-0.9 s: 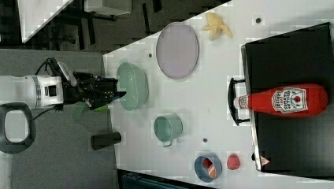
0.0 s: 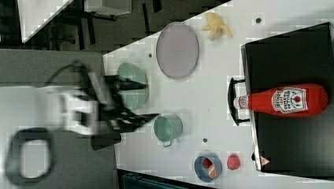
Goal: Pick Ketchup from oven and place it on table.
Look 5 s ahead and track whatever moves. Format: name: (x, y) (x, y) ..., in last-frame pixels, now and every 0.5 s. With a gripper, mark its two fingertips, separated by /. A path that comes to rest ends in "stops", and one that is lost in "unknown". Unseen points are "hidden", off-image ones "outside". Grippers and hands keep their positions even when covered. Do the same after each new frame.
red plush ketchup bottle: (287, 100) (287, 100) (287, 100) (274, 96) (244, 87) (215, 78) (194, 81) (180, 95) (174, 104) (185, 100) (192, 100)
black robot gripper: (159, 114)/(147, 86) (208, 119)/(199, 87) (257, 125)/(252, 87) (274, 122)/(270, 83) (248, 109)/(243, 73) (222, 96)/(216, 62) (202, 94)/(195, 66) (186, 102)/(180, 82) (179, 106)/(172, 92) (189, 104)/(182, 90) (166, 94)/(156, 78)

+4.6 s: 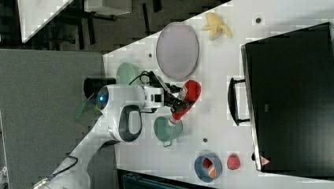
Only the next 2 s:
red plush ketchup bottle: (186, 100) (193, 99) (200, 99) stops
black robot gripper: (190, 104)/(183, 90) (163, 93)/(152, 76) (135, 82)/(121, 63) (128, 84)/(115, 64) (128, 88)/(115, 68)

